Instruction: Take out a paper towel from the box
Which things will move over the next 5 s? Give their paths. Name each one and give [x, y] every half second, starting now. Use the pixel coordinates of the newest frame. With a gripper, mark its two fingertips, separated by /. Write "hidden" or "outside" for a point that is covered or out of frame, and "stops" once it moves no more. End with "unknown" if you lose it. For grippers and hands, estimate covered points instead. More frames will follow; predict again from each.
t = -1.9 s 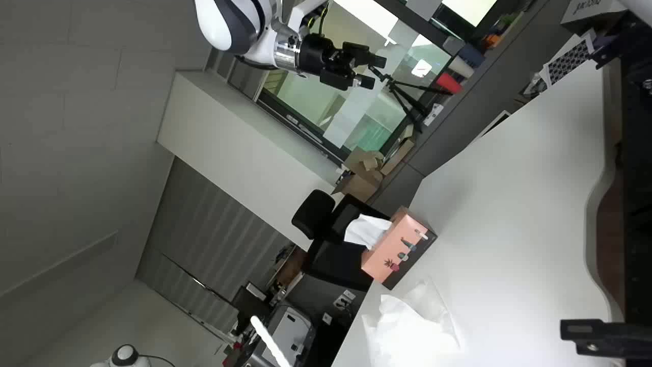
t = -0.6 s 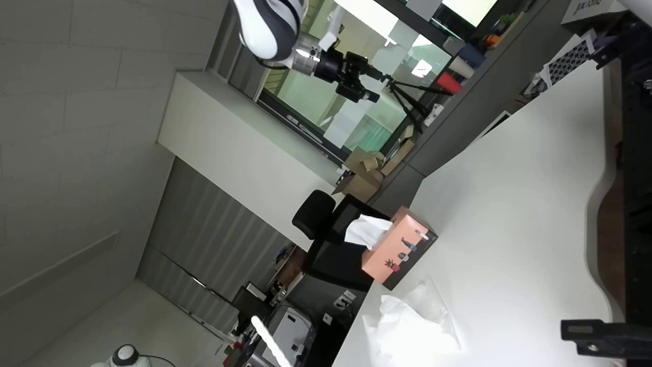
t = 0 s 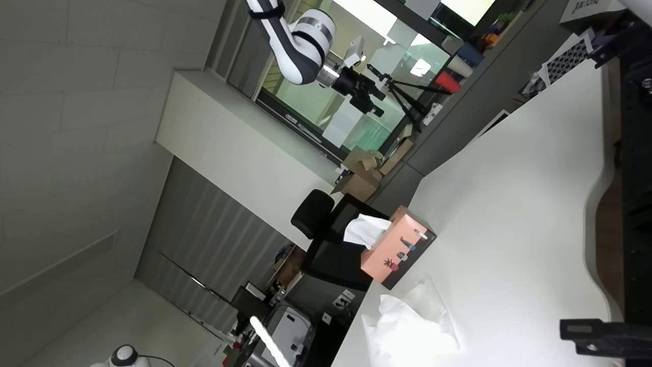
black robot gripper: [385, 98]/[382, 114] [384, 107]/[380, 122] [384, 107]/[380, 122] [382, 111]/[379, 126] [371, 152]/[369, 163] [367, 182]/[365, 191] [364, 210]/[361, 218] [365, 224]/[362, 231] [366, 216]/[363, 223] stops

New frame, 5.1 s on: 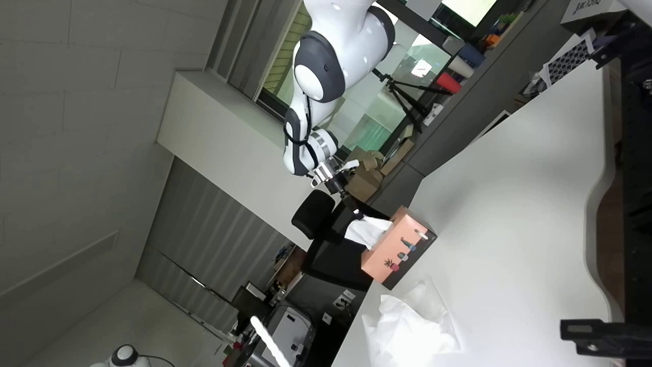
white paper towel: [368, 231] [368, 231] [368, 231] [368, 231] [372, 227] [359, 214] [343, 202] [329, 215] [327, 231] [336, 252] [348, 265]
black robot gripper: [364, 212]/[361, 218] [362, 221]/[358, 227] [371, 228]/[368, 234] [367, 226]/[366, 228] [360, 211]/[359, 213] [343, 195]/[342, 197] [326, 186]/[325, 188] [313, 197]/[311, 198] [308, 209]/[306, 210] [311, 220]/[308, 221] [318, 230]/[316, 231]

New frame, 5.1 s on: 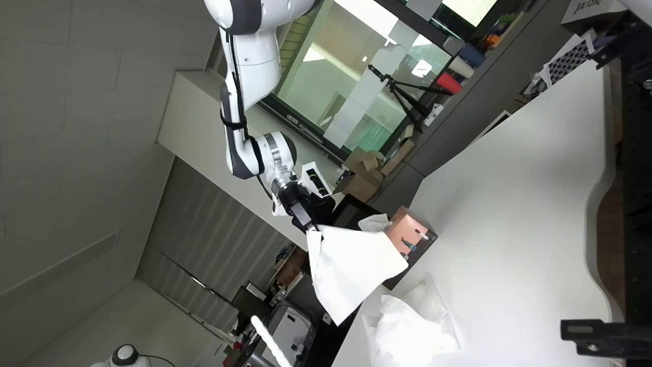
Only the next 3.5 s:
white paper towel: [349, 267] [350, 266] [360, 278] [374, 295] [388, 312] [392, 327] [392, 339] [394, 339]
black robot gripper: [319, 231]/[317, 232] [320, 232]/[318, 233] [332, 242]/[329, 244] [349, 256]/[344, 261] [366, 269]/[360, 277] [369, 281]/[365, 294] [364, 288]/[363, 305] [348, 269]/[346, 287]

